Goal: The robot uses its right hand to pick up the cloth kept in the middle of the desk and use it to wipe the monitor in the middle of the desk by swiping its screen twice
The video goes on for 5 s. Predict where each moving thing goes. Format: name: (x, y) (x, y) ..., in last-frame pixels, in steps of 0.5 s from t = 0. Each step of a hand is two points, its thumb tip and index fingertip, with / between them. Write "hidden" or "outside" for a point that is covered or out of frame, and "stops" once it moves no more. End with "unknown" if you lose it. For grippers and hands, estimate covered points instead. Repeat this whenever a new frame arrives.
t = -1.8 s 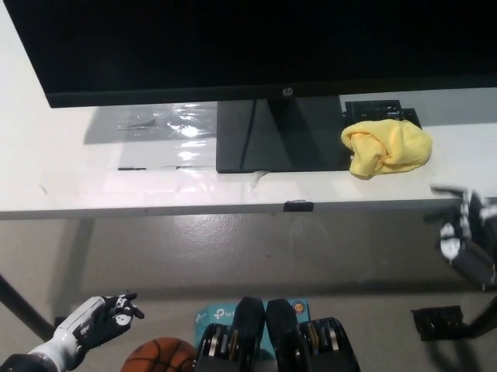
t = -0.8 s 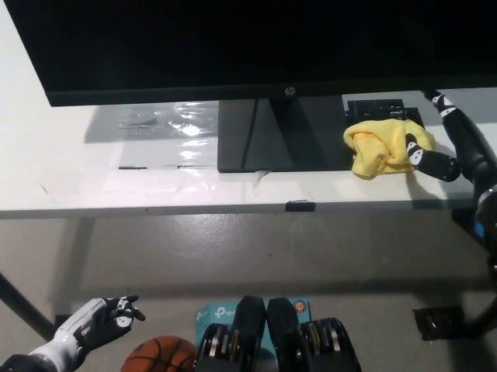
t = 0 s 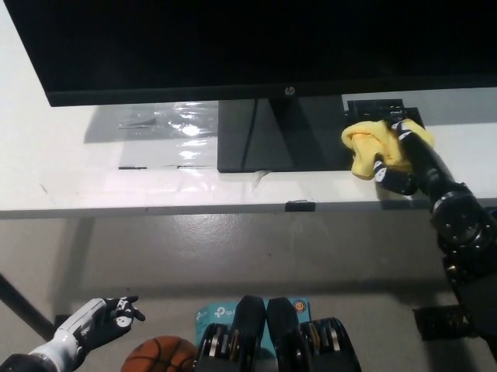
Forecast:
yellow cloth: (386, 146) (381, 145) (378, 151) (379, 167) (392, 159) (418, 141) hidden (454, 32) (421, 18) (371, 14) (275, 23)
left hand: (144, 319)/(137, 298) (145, 319)/(138, 297) (145, 319)/(139, 297) (145, 320)/(140, 299) (146, 325)/(140, 304) (145, 333)/(140, 312) (144, 336)/(138, 316) (144, 336)/(137, 316) (146, 334)/(140, 314) (148, 335)/(143, 314) (152, 335)/(147, 313)
right hand: (378, 155)/(388, 122) (373, 153)/(378, 122) (376, 149)/(381, 127) (382, 150)/(388, 136) (402, 137)/(416, 127) (439, 117)/(461, 116) outside (450, 0)/(483, 0) (430, 0)/(460, 0) (380, 0)/(409, 0) (276, 0)/(306, 0)

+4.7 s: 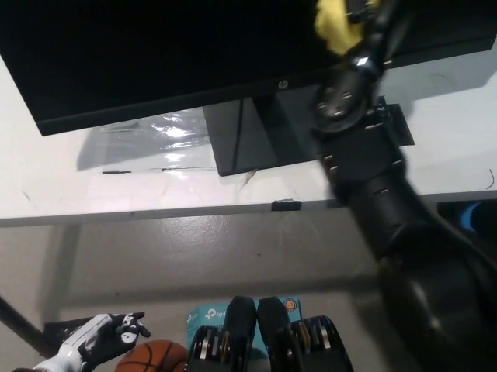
yellow cloth: (347, 14) (228, 29) (226, 17) (383, 12) (446, 37) (401, 23) (312, 18) (202, 27) (235, 32) (338, 84) (411, 128)
black HP monitor: (262, 51) (275, 51) (278, 51) (278, 51) (275, 51) (275, 51) (272, 51) (276, 51) stops
left hand: (149, 336)/(144, 314) (155, 334)/(149, 313) (156, 336)/(151, 315) (154, 343)/(149, 322) (153, 349)/(148, 328) (154, 349)/(149, 329) (156, 349)/(152, 328) (159, 346)/(155, 325) (158, 346)/(154, 326) stops
right hand: (357, 0)/(387, 0) (221, 0)/(252, 0) (215, 0)/(245, 0) (381, 0)/(406, 0) (461, 4)/(481, 0) (404, 0)/(431, 0) (311, 0)/(337, 0) (192, 0)/(219, 0) (226, 0)/(253, 0) (337, 55)/(358, 45) (413, 100)/(429, 83)

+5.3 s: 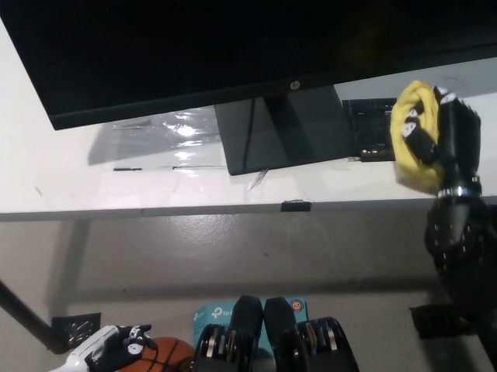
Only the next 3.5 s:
yellow cloth: (419, 136) (399, 131) (385, 159) (392, 175) (407, 181) (415, 189) (370, 282) (340, 345)
right hand: (420, 104)/(435, 89) (400, 104)/(411, 87) (374, 150)/(391, 115) (374, 178)/(390, 130) (394, 183)/(414, 117) (419, 160)/(442, 83) (465, 199)/(477, 150) (486, 287)/(488, 262)

